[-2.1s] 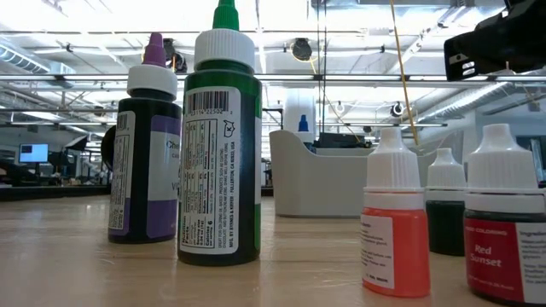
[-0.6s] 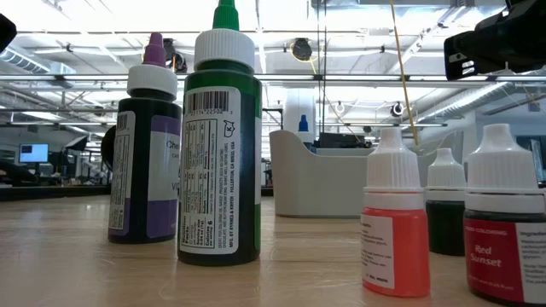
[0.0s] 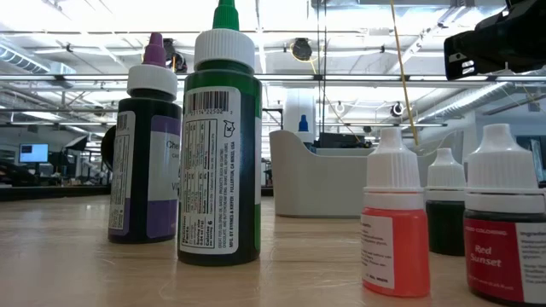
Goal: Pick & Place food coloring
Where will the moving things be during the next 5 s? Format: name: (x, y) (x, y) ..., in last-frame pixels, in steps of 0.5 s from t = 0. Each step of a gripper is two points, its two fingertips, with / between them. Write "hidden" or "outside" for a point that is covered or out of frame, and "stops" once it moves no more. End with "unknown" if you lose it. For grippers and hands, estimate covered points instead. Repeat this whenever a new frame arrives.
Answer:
black-capped food coloring bottle: hidden (257, 3) (307, 73) (320, 100) (306, 125) (305, 132) (304, 140) (304, 149) (304, 158) (311, 155) (308, 139)
robot's left gripper: outside outside (309, 54)/(318, 43) (321, 72)/(336, 69) (305, 96)/(320, 93) (304, 104)/(319, 102) (299, 120)/(313, 119) (291, 132)/(305, 131) (304, 135)/(317, 134) (309, 148)/(324, 147) (307, 116)/(321, 114)
robot's right gripper: (455, 39)/(455, 39) (454, 33)/(454, 33) (435, 38)/(435, 38) stops

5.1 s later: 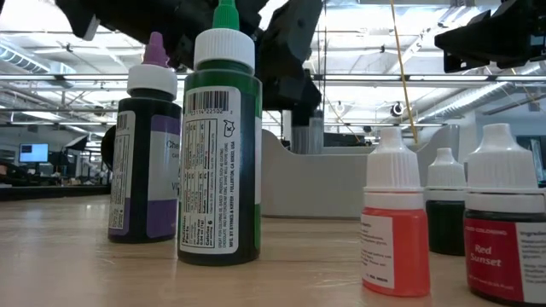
black-capped food coloring bottle: (307, 135) (296, 150) (291, 155) (285, 155) stops
robot's left gripper: (306, 106)/(321, 103) (293, 127)/(307, 126) (289, 134)/(307, 133) (295, 101)/(321, 97) outside (186, 8)/(186, 8) (171, 19)/(171, 19) (182, 52)/(181, 51) (181, 50)/(181, 49) (186, 52)/(185, 51) (185, 62)/(184, 60)
robot's right gripper: (436, 36)/(436, 36) (436, 36)/(436, 36) (436, 36)/(436, 36) (436, 36)/(436, 36) (436, 39)/(436, 39) (436, 40)/(436, 40) (443, 43)/(443, 43) outside outside outside outside/(203, 11)

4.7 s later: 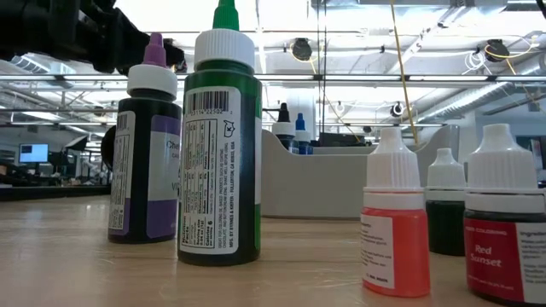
green food coloring bottle: (221, 136) (221, 136) (221, 136) (221, 136) (221, 136) (222, 136) (226, 118) (264, 74) (327, 54) (329, 119) (332, 141)
robot's left gripper: (186, 57)/(185, 56) (185, 64)/(184, 63) (184, 68)/(183, 67) (184, 67)/(183, 66) (184, 67)/(183, 66) (184, 67)/(183, 66) (184, 67)/(183, 66) (184, 67)/(183, 66) (184, 68)/(183, 67) (184, 70)/(183, 69) (183, 73)/(182, 72)
robot's right gripper: outside outside/(205, 33) outside/(199, 53) (228, 6)/(196, 63) (239, 48)/(211, 85) (234, 40)/(206, 79) (219, 62)/(207, 79) outside (319, 26)/(317, 32) (323, 96)/(324, 98) (324, 128)/(327, 128)

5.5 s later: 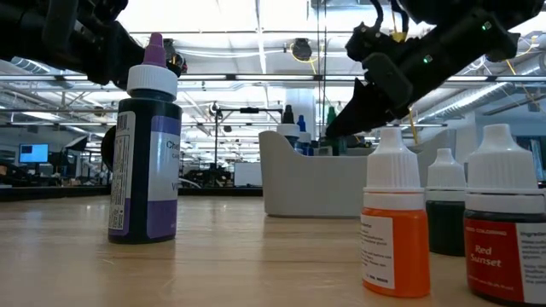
robot's left gripper: (183, 73)/(182, 72) (183, 74)/(182, 72) (183, 74)/(182, 72) (183, 74)/(182, 73) (184, 74)/(183, 73) (180, 70)/(179, 68) (175, 26)/(172, 22) outside (179, 31)/outside (198, 107)/(142, 34) (187, 119)/(131, 58)
robot's right gripper: (325, 135)/(328, 136) (325, 135)/(328, 137) (325, 135)/(329, 137) (317, 116)/(323, 120) (372, 17)/(363, 30) (412, 33)/(412, 33) (423, 32)/(423, 32) (423, 41)/(423, 41) stops

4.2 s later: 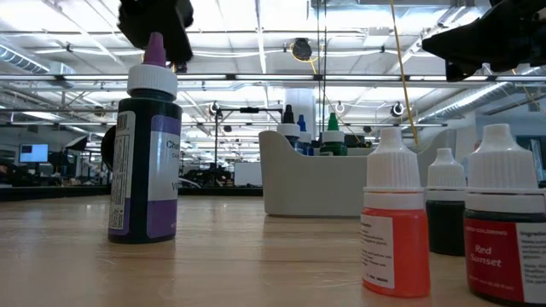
purple food coloring bottle: (146, 143) (146, 143) (146, 143) (145, 143) (157, 136) (230, 98) (303, 60) (323, 113) (322, 148) (323, 155) (324, 157)
robot's left gripper: (195, 67)/outside (195, 111)/(134, 39) (181, 126)/(131, 78) (186, 123)/(151, 88) (154, 109)/(136, 91) outside (307, 25)/(313, 13) (320, 104)/(326, 99) (327, 129)/(334, 126) (320, 145)/(327, 142) (326, 143)/(334, 140)

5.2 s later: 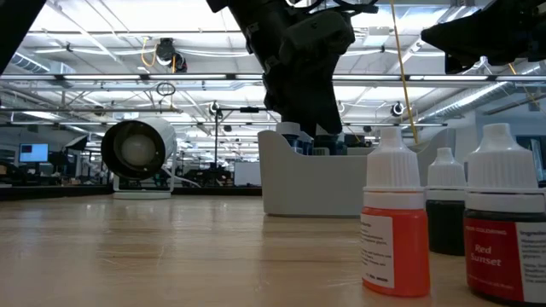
robot's left gripper: (327, 142)/(338, 135) (246, 9)/outside outside (178, 40)/(178, 39) (194, 52)/(190, 50) (196, 42)/(193, 41) (194, 44)/(194, 44) (195, 49)/(190, 47) (195, 50)/(190, 48) (193, 56)/(188, 54) (193, 56)/(188, 54)
robot's right gripper: (422, 31)/(422, 31) (423, 39)/(423, 39) (424, 46)/(424, 46) (413, 38)/(413, 38) outside outside outside outside outside outside outside

